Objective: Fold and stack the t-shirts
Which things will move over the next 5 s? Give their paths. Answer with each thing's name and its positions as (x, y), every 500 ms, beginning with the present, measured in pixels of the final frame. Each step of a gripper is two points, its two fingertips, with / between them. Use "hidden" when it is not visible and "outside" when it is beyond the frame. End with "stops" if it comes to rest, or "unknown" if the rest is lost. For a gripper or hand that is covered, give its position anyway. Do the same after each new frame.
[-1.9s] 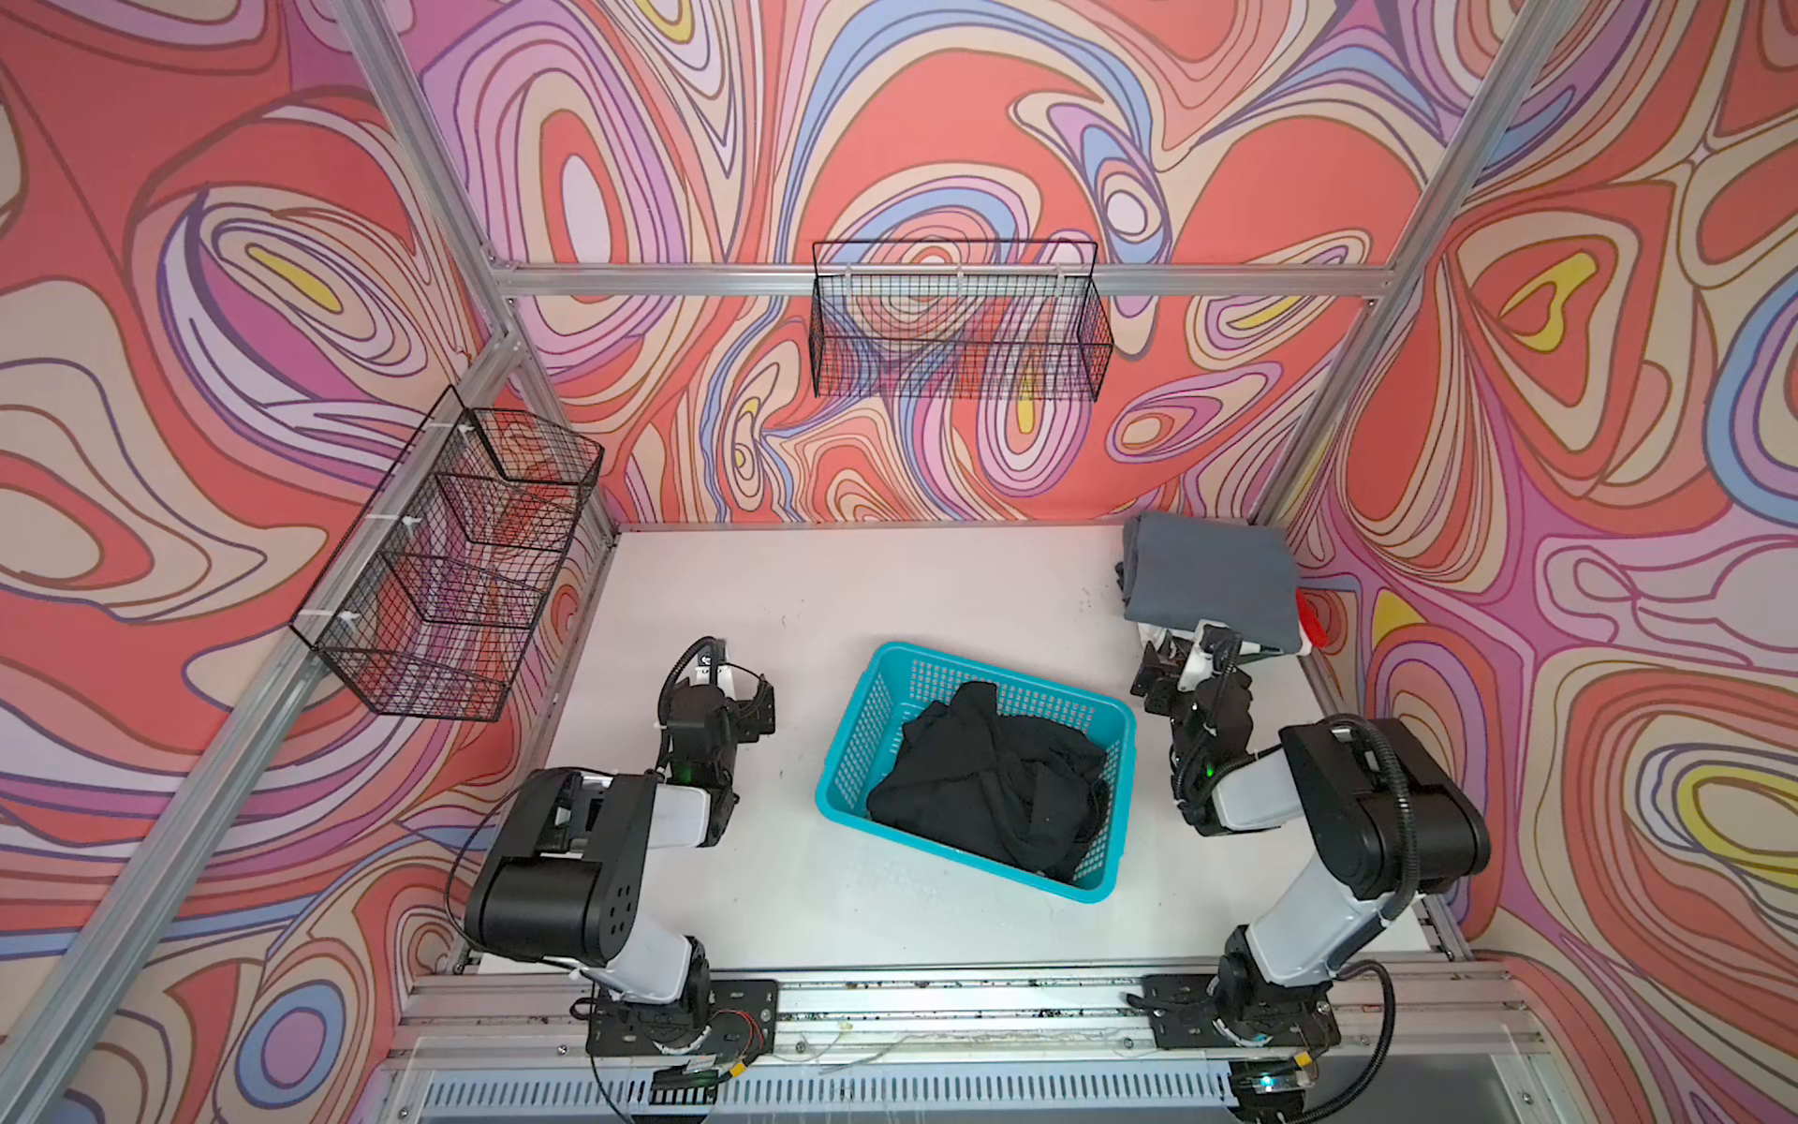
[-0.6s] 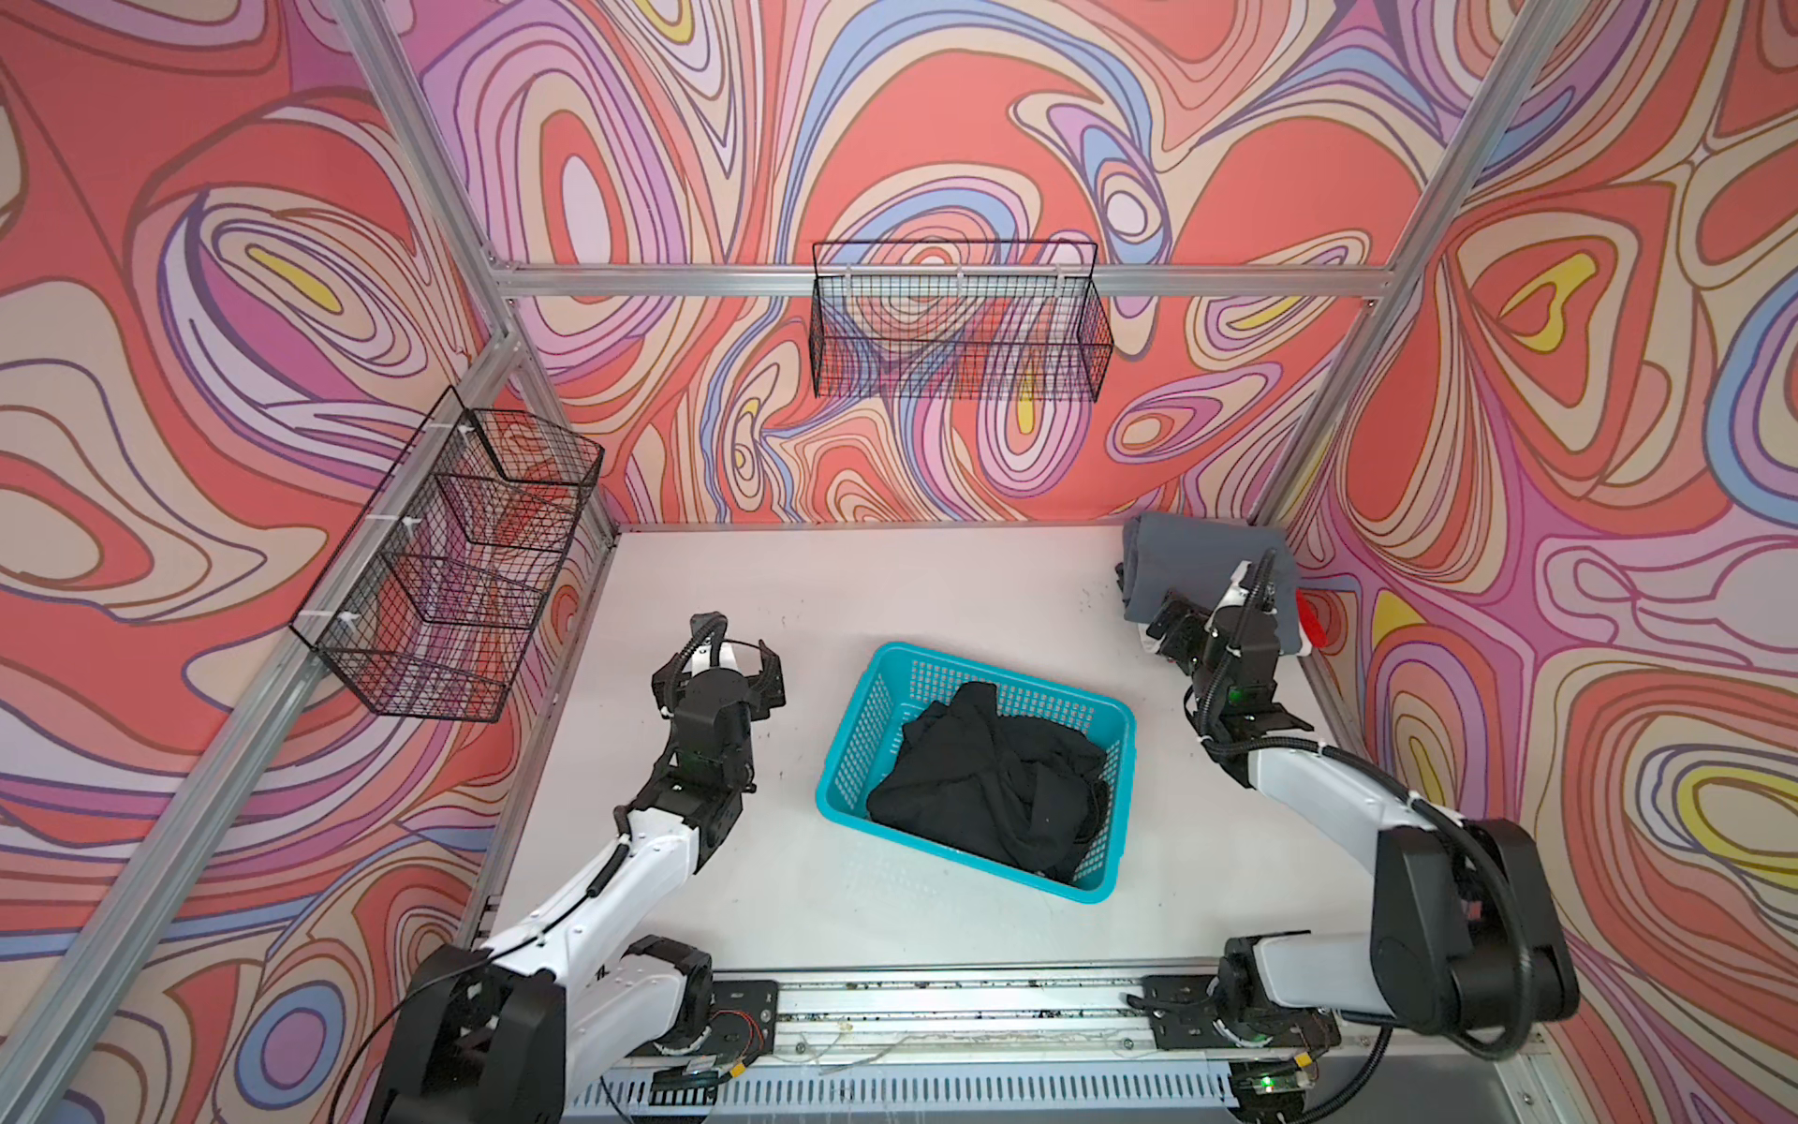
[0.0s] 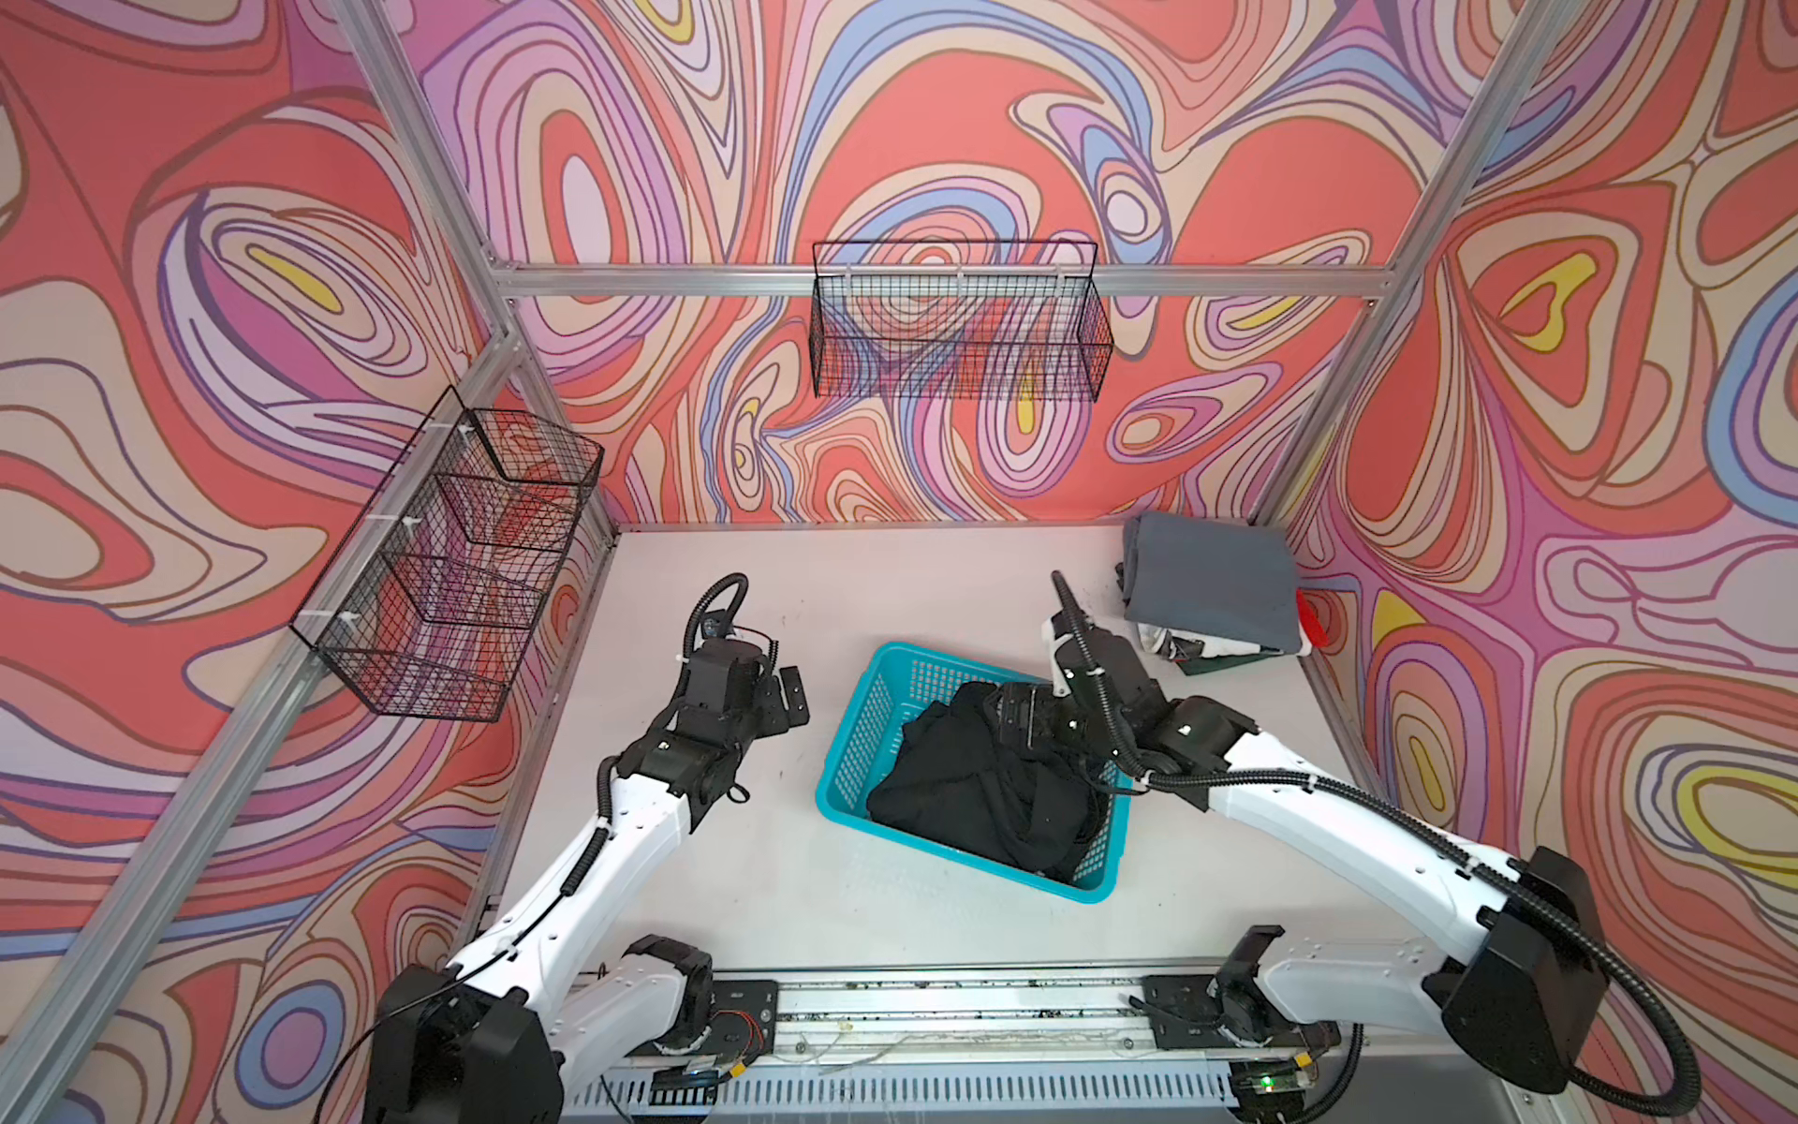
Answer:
black t-shirt: (992, 781) (992, 781) (973, 769) (916, 704) (970, 632) (1093, 617) (1112, 705) (1082, 735) (1084, 736) (1084, 747) (1059, 742)
teal plastic basket: (978, 767) (978, 767) (963, 756) (912, 706) (910, 686) (910, 686) (910, 686) (910, 686) (909, 686) (933, 672) (885, 651)
robot's left gripper: (721, 694)/(792, 679) (731, 700)/(801, 686) (731, 699)/(801, 684) (715, 696)/(787, 679) (720, 698)/(791, 682) (727, 699)/(798, 684) (742, 690)/(814, 679) (755, 713)/(825, 695) (820, 768)/(880, 741) (868, 723)/(876, 716) (809, 659)/(812, 657)
robot's right gripper: (989, 701)/(1050, 705) (979, 767)/(1045, 767) (978, 765)/(991, 765) (892, 677)/(893, 676) (972, 524)/(974, 524) (1201, 477)/(1204, 478) (1195, 584)/(1197, 585) (1100, 672)/(1156, 696) (1067, 668)/(1123, 693) (1069, 697)/(1122, 722) (1064, 703)/(1117, 728)

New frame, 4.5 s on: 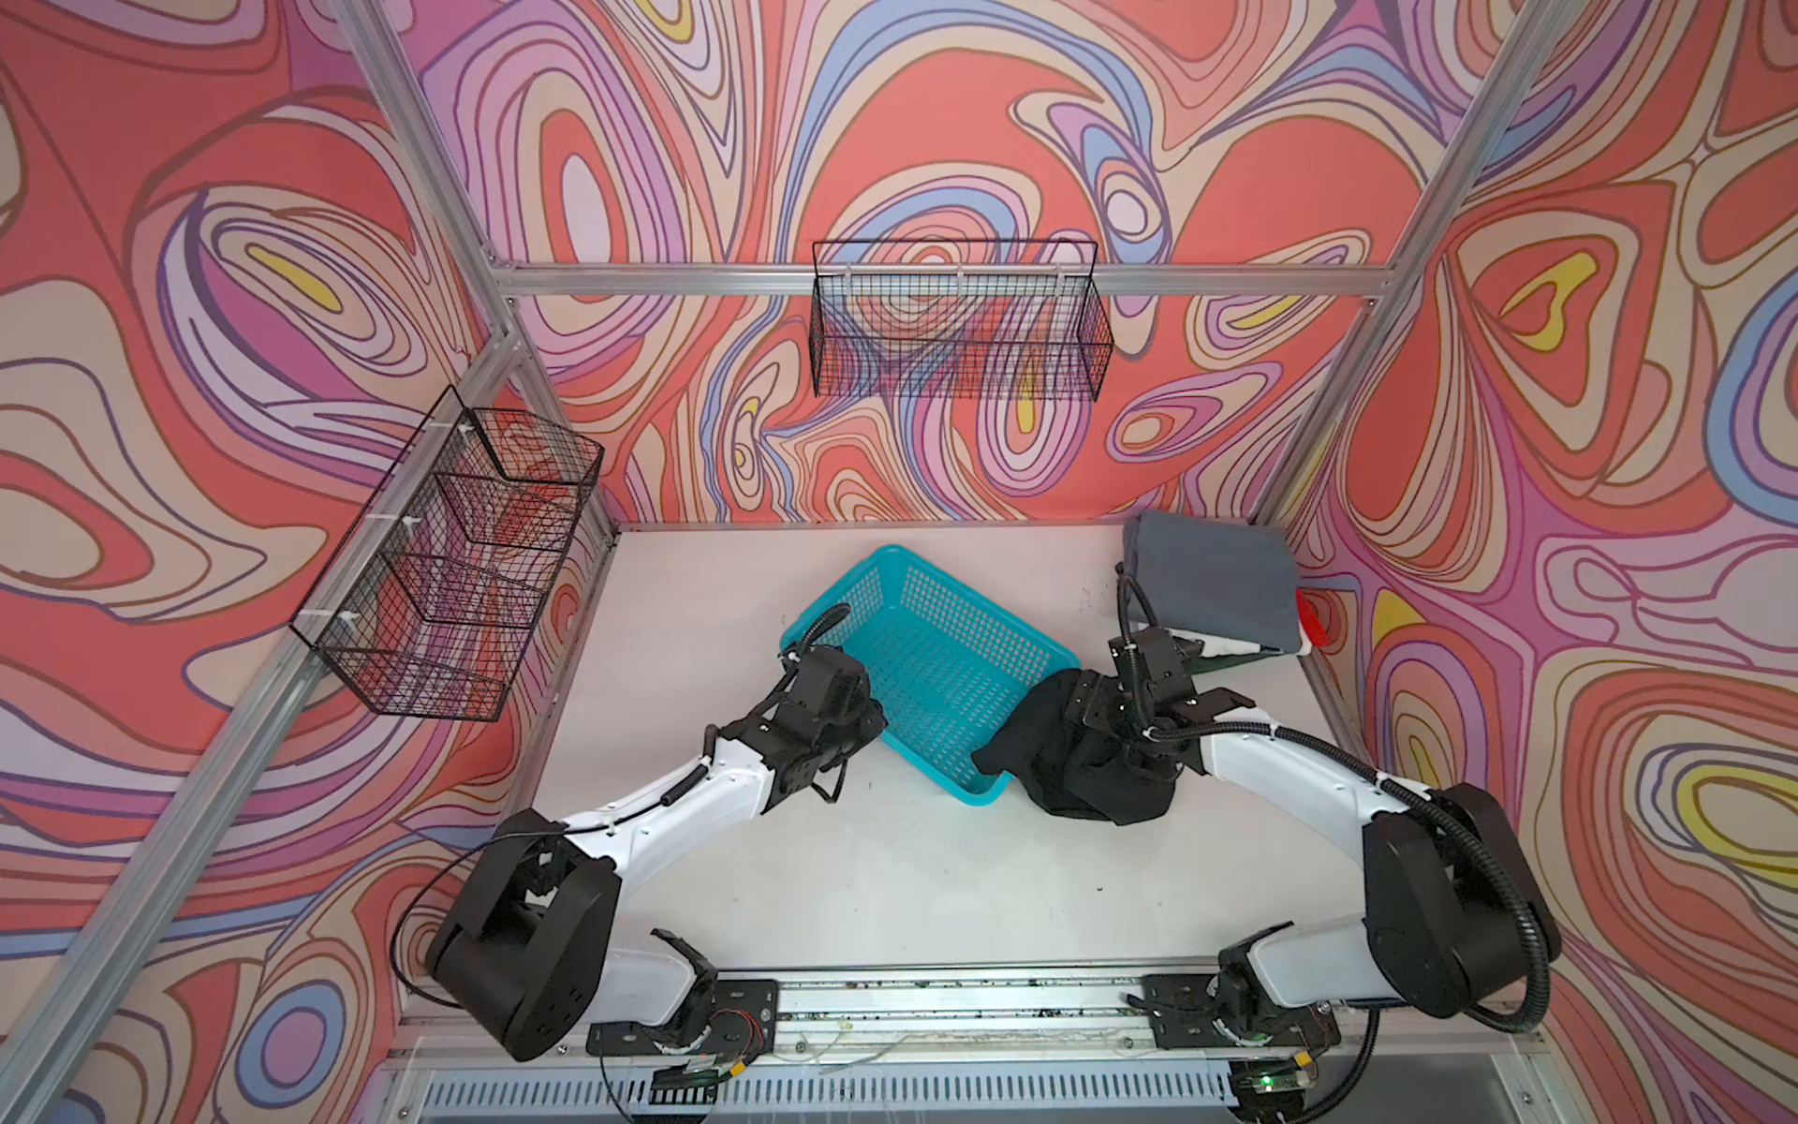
black t-shirt: (1084, 747) (1059, 742) (1034, 736) (1028, 739) (1022, 742) (1016, 745) stops
teal plastic basket: (933, 672) (885, 651) (837, 629) (806, 625) (775, 621) (743, 617) (707, 611) (671, 604) (654, 610) (636, 615) (635, 615)
robot's left gripper: (868, 723)/(876, 716) (809, 659)/(812, 657) (733, 640)/(739, 638) (673, 614)/(684, 611) (673, 602)/(738, 591) (803, 602)/(862, 597) (822, 627)/(829, 627) (756, 632)/(760, 633) (704, 637)/(761, 647) (827, 627)/(889, 647) (927, 685)/(981, 711)
robot's right gripper: (1069, 697)/(1122, 722) (1064, 703)/(1117, 728) (1062, 710)/(1114, 732) (1064, 717)/(1118, 738) (1057, 717)/(1110, 739) (1052, 704)/(1105, 728) (1049, 704)/(1103, 727) (1037, 700)/(1088, 723) (1042, 695)/(1095, 718) (1081, 662)/(1144, 687) (1110, 679)/(1175, 708)

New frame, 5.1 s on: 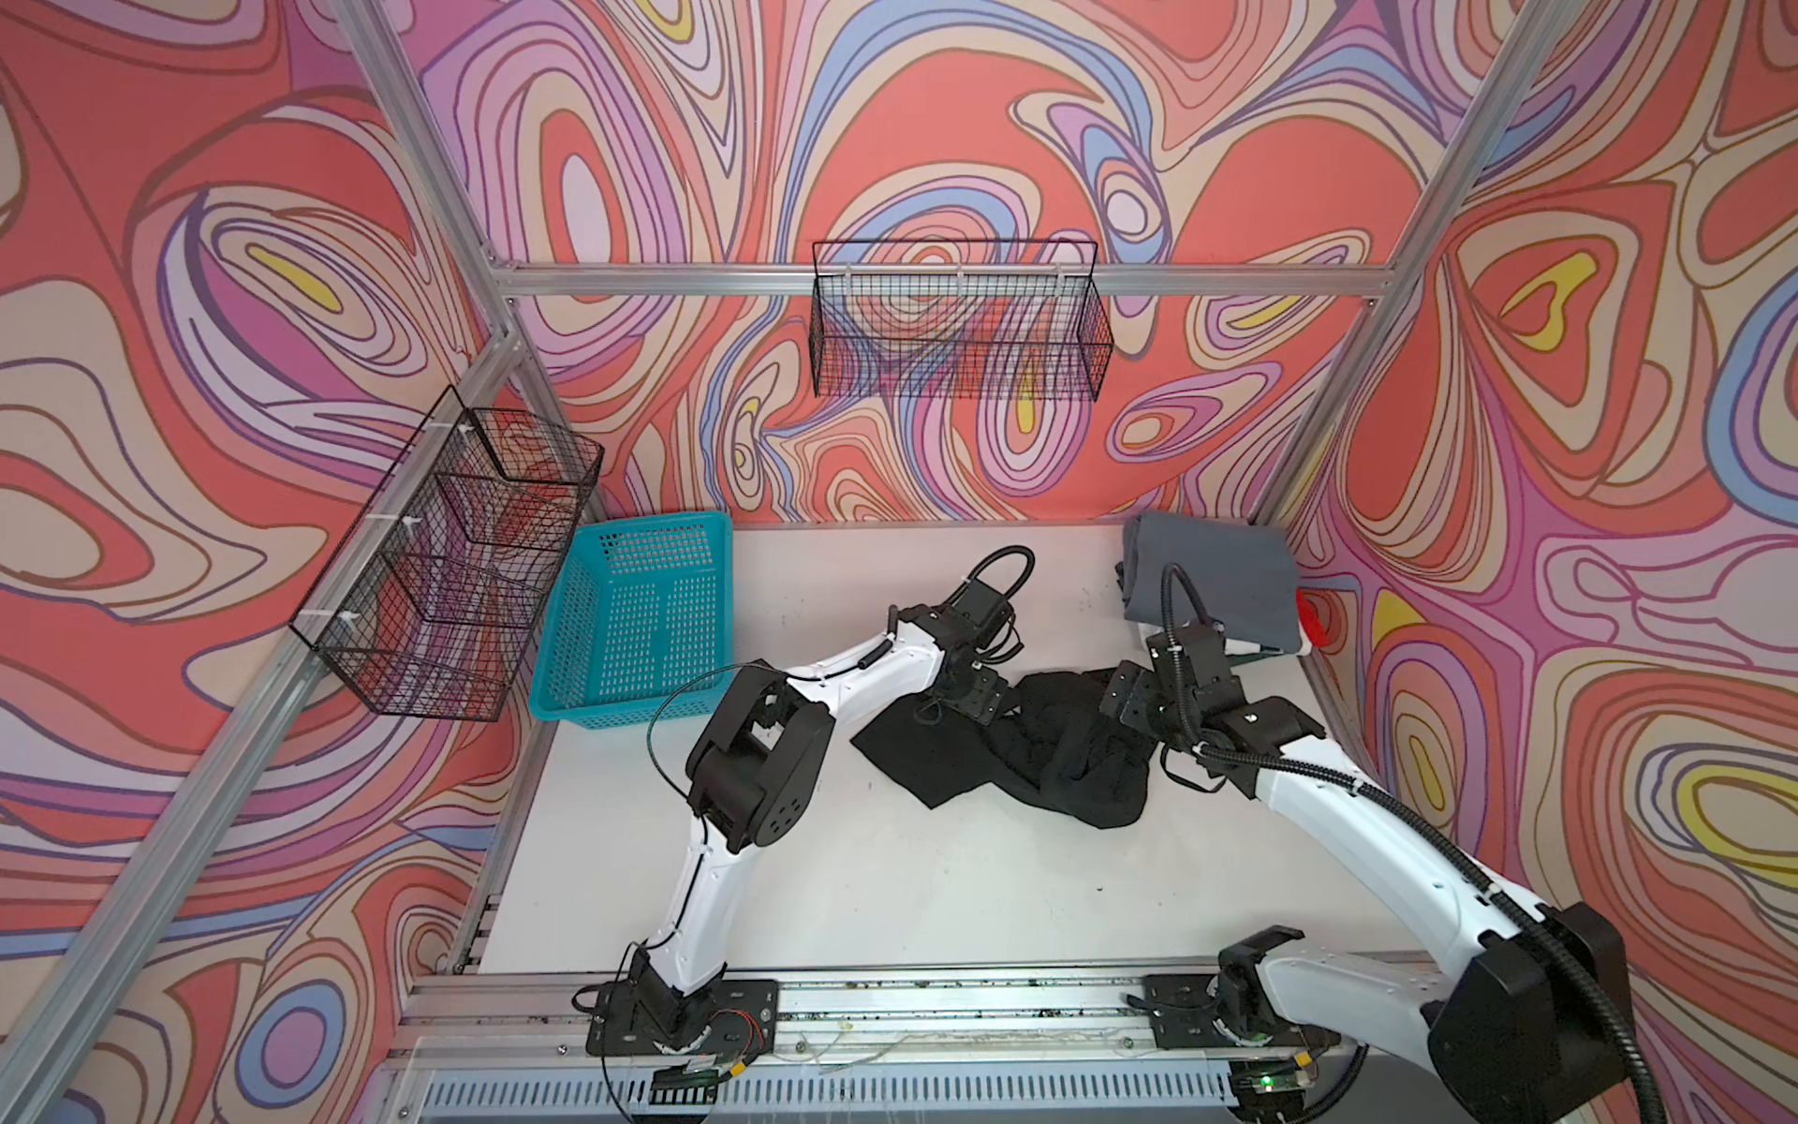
black t-shirt: (1006, 745) (989, 724) (928, 686) (906, 677) (899, 669) (895, 663) (902, 674) (907, 683) (909, 683) (910, 683) (913, 648)
robot's left gripper: (937, 684)/(987, 708) (948, 666)/(948, 666) (829, 608)/(829, 608) (829, 617)/(829, 617) (821, 613)/(821, 613) (772, 603)/(772, 603) (753, 609)/(753, 609) (763, 621)/(764, 620) stops
robot's right gripper: (1112, 685)/(1177, 715) (1108, 691)/(1175, 717) (1065, 717)/(1123, 742) (982, 725)/(1030, 743) (953, 698)/(953, 698) (1018, 619)/(1018, 619) (1057, 634)/(1083, 646) (1055, 709)/(1092, 726) (1048, 686)/(1086, 701) (1062, 694)/(1088, 702) (1077, 695)/(1077, 695)

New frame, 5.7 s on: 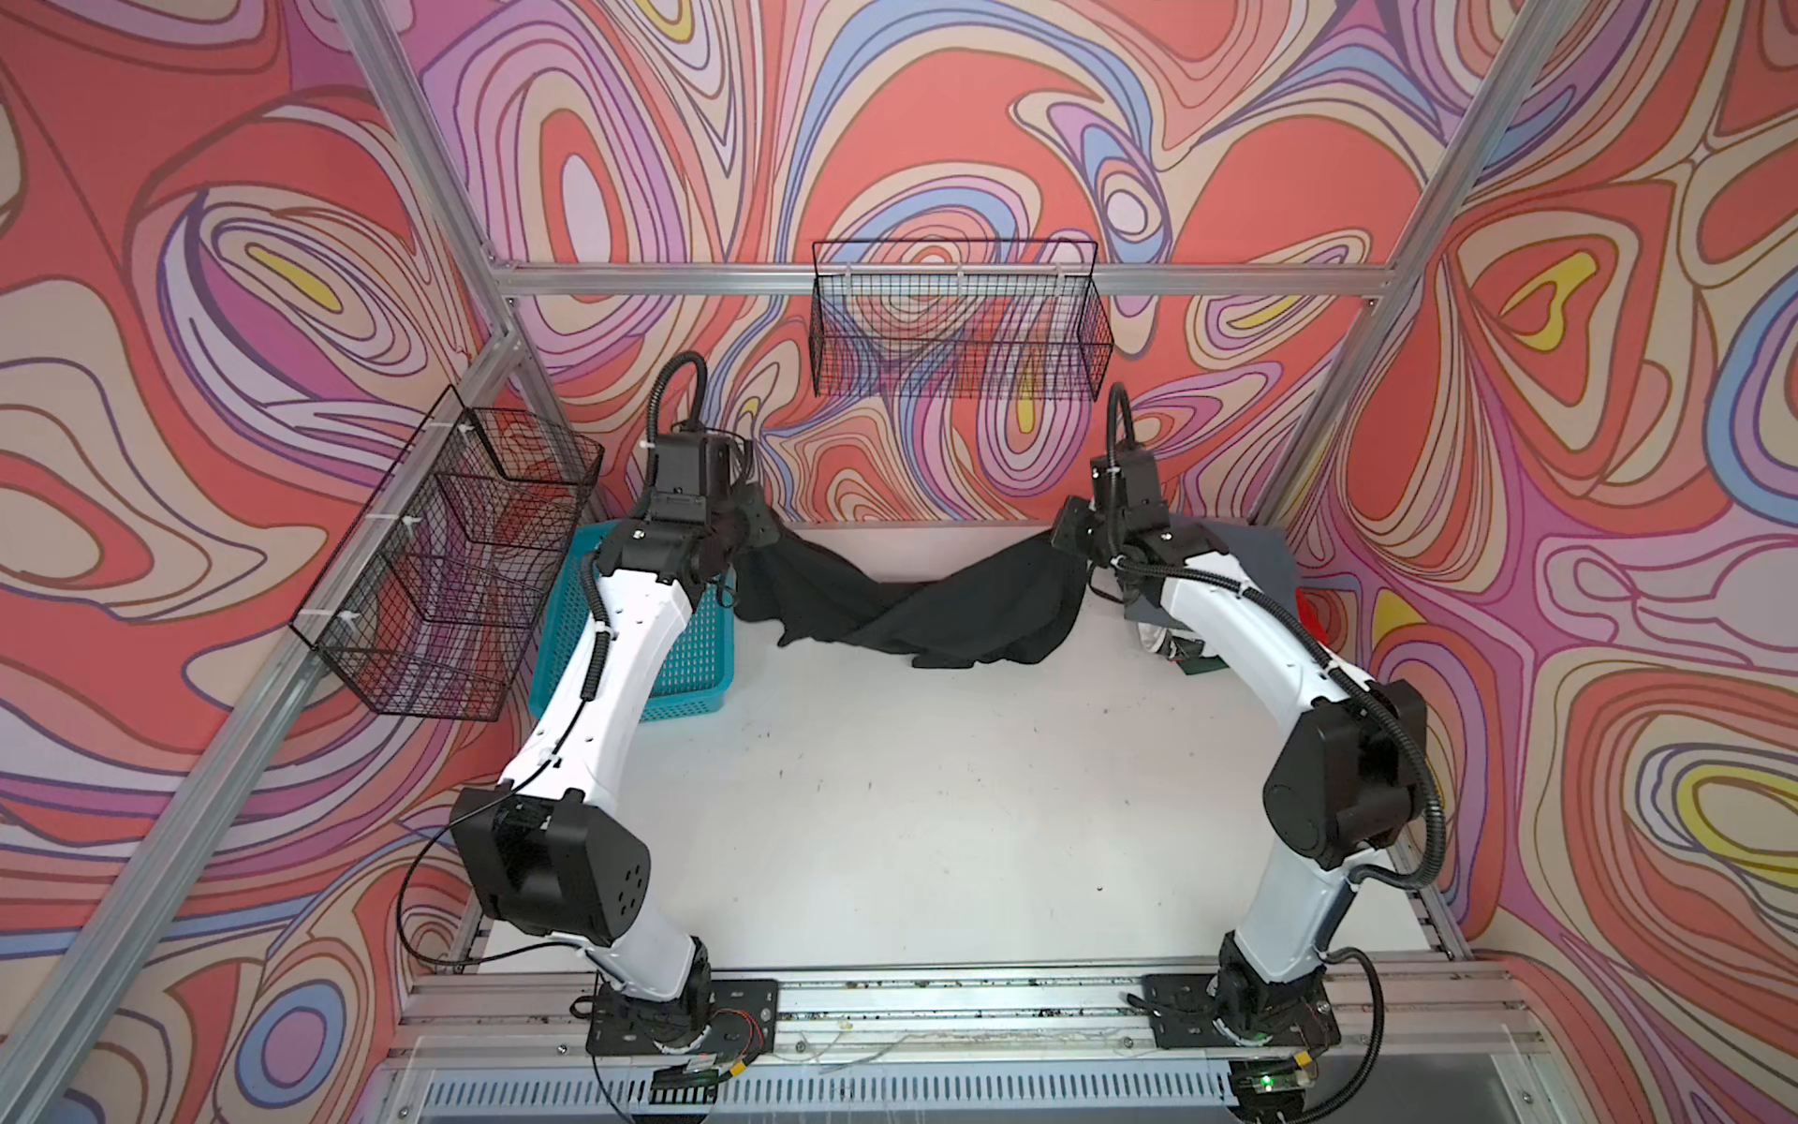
black t-shirt: (916, 599) (907, 628) (899, 657) (895, 636) (904, 590) (920, 647) (940, 749) (949, 725) (947, 700) (944, 711) (941, 717)
robot's left gripper: (748, 516)/(748, 516) (662, 538)/(663, 538) (615, 525)/(615, 525) (720, 489)/(720, 489) (632, 520)/(632, 520) (614, 491)/(615, 491) (777, 597)/(777, 597) (776, 546)/(777, 546) (767, 544)/(767, 544) (771, 563)/(771, 563) (766, 581)/(766, 581)
robot's right gripper: (1069, 525)/(1069, 525) (1151, 496)/(1151, 496) (1178, 472)/(1178, 472) (1112, 451)/(1112, 451) (1229, 415)/(1229, 415) (1252, 394)/(1252, 394) (1111, 565)/(1111, 565) (1120, 527)/(1120, 527) (1134, 542)/(1134, 542) (1137, 597)/(1137, 597) (1137, 646)/(1137, 646)

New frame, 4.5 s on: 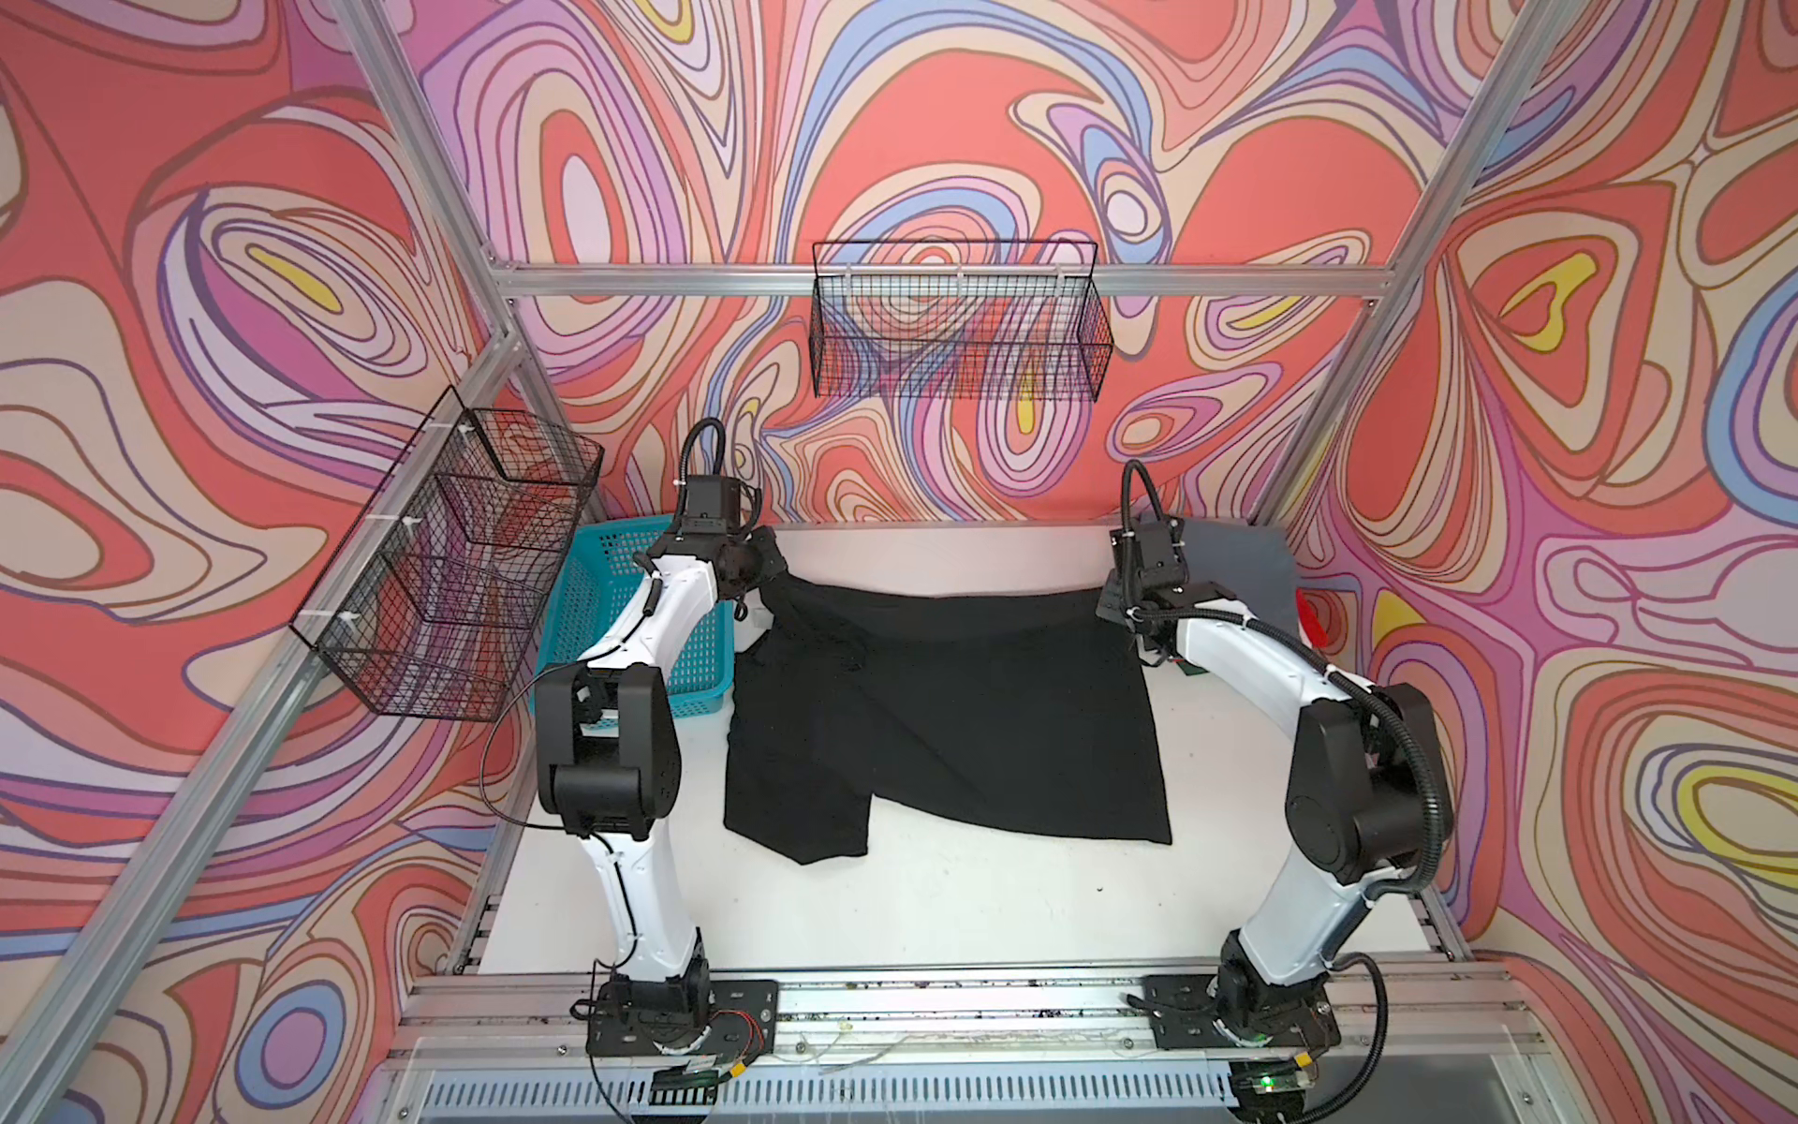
robot's left gripper: (771, 563)/(771, 563) (766, 581)/(766, 581) (769, 569)/(774, 566) (752, 591)/(801, 565) (801, 655)/(842, 639) (837, 663)/(871, 652) (847, 659)/(867, 653) (858, 655)/(858, 655) (850, 640)/(853, 639) (850, 656)/(871, 653) (856, 656)/(864, 655)
robot's right gripper: (1137, 597)/(1137, 597) (1137, 647)/(1137, 647) (1127, 660)/(1137, 665) (1106, 659)/(1150, 685) (1106, 620)/(1162, 654) (1107, 640)/(1163, 674) (1106, 648)/(1163, 681) stops

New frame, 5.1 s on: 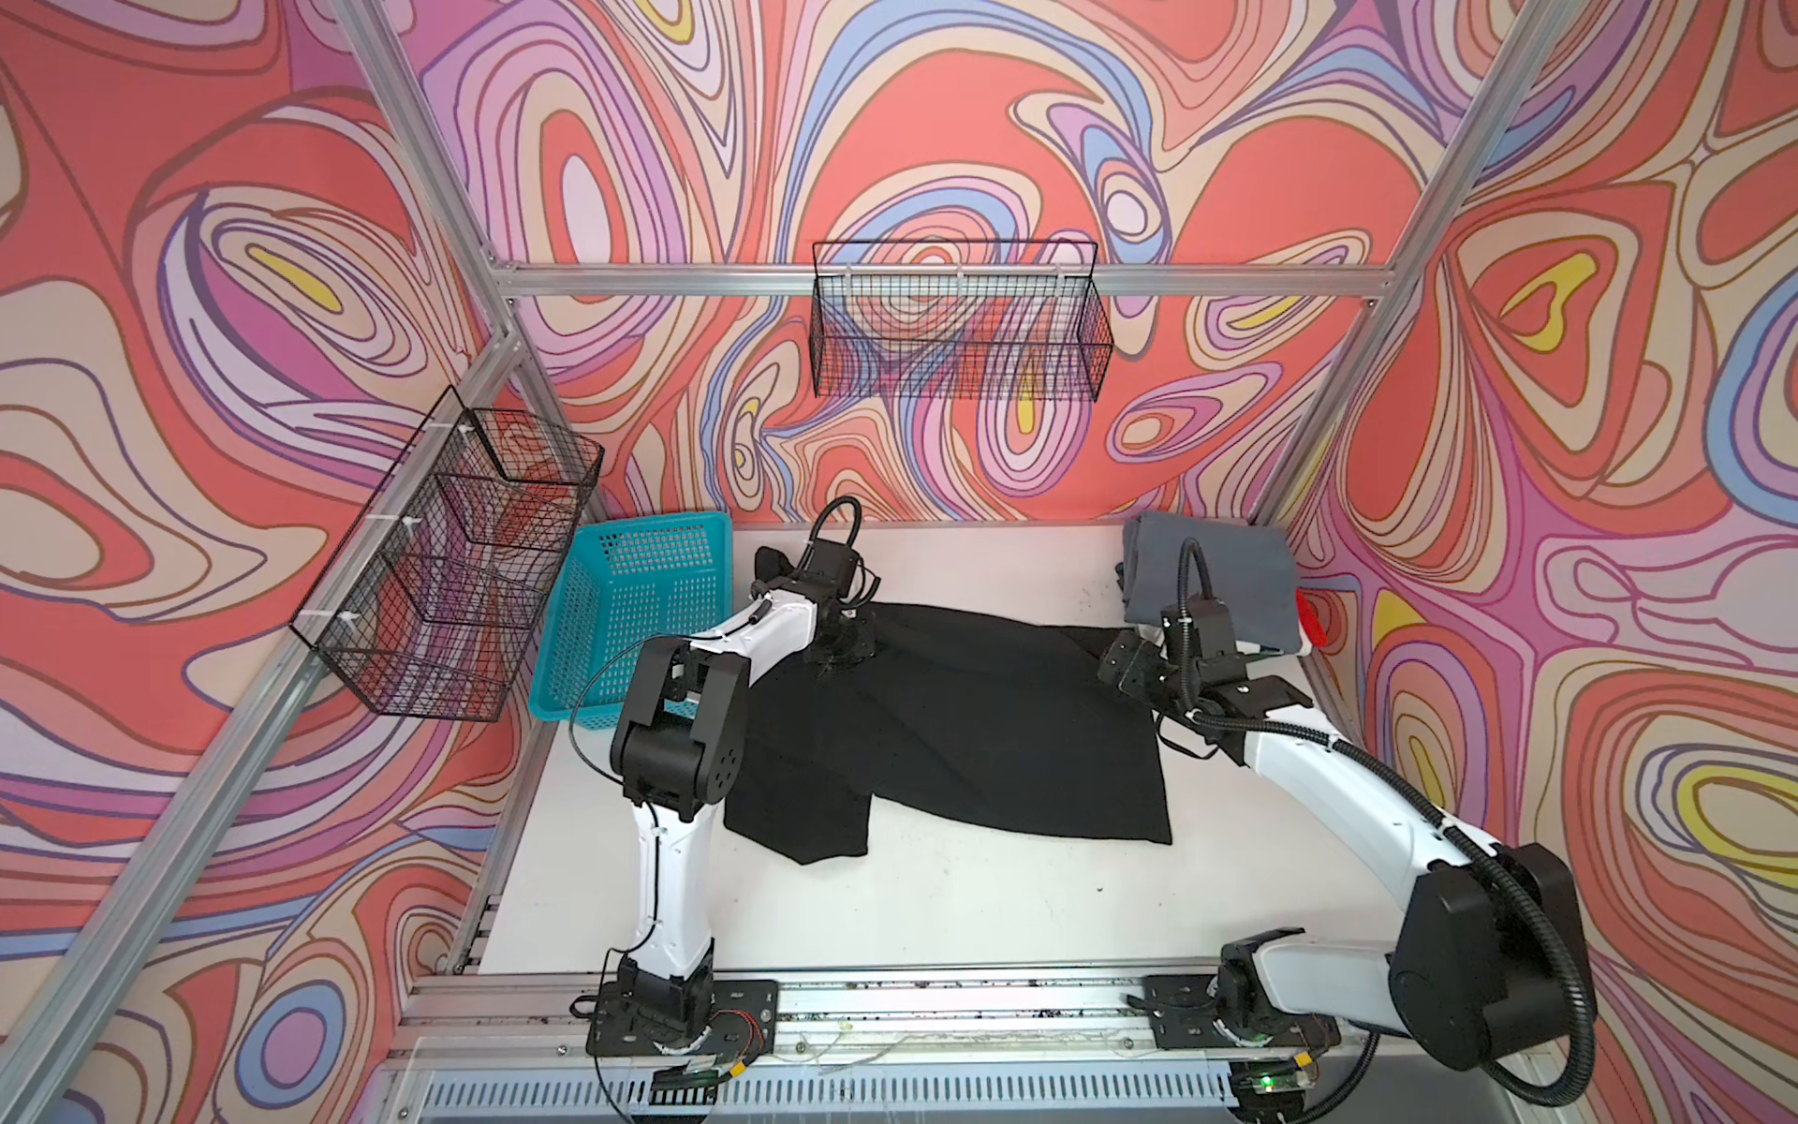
robot's left gripper: (859, 652)/(865, 651) (862, 654)/(862, 654) (849, 624)/(850, 624) (869, 662)/(869, 662) (801, 626)/(841, 626) (778, 589)/(816, 587) (746, 600)/(784, 596) (765, 613)/(780, 611) (767, 632)/(768, 632) stops
robot's right gripper: (1105, 654)/(1163, 687) (1109, 652)/(1169, 683) (1112, 652)/(1171, 684) (1108, 653)/(1168, 685) (1095, 652)/(1154, 680) (1084, 639)/(1137, 658) (1082, 637)/(1134, 655) (1077, 627)/(1126, 644) (1080, 614)/(1128, 629) (1073, 613)/(1122, 629) (1082, 635)/(1132, 655)

